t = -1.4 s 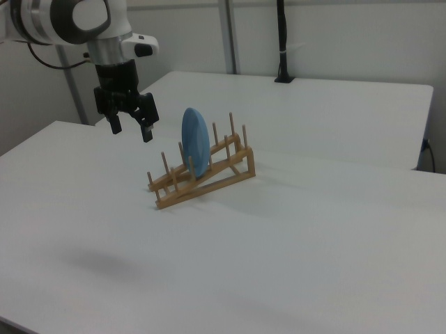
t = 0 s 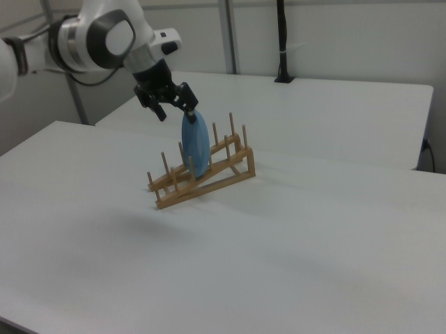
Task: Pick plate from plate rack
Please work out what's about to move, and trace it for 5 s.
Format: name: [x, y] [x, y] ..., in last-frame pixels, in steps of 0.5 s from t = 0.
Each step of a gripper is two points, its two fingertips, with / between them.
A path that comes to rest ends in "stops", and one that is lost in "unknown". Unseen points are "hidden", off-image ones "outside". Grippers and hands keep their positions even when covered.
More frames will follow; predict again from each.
blue plate: [196, 143] [196, 143] [196, 143] [197, 144] [201, 138] [202, 137] [202, 139] [202, 138] [199, 128] [197, 118] [174, 146]
gripper: [193, 121]/[166, 120] [210, 127]/[194, 131] [210, 132]/[206, 133] [213, 119]/[201, 122] [209, 120]/[207, 121] [209, 105]/[208, 105] [213, 112]/[200, 116] [214, 125]/[204, 128] [212, 130]/[211, 131] [214, 113]/[212, 113] [194, 116]/[193, 116]

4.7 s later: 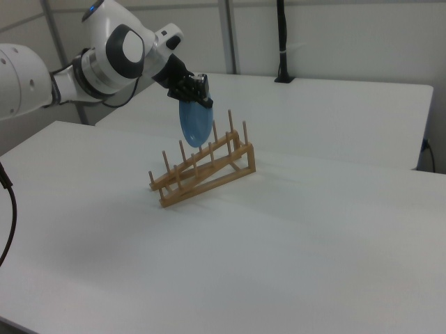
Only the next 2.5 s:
blue plate: [196, 114] [161, 165] [127, 215] [106, 247] [105, 252] [104, 255]
gripper: [211, 105]/[210, 106] [178, 132]/[177, 132] [149, 193]/[147, 193] [147, 246]/[145, 246] [168, 209]/[134, 211] [147, 148]/[117, 147]

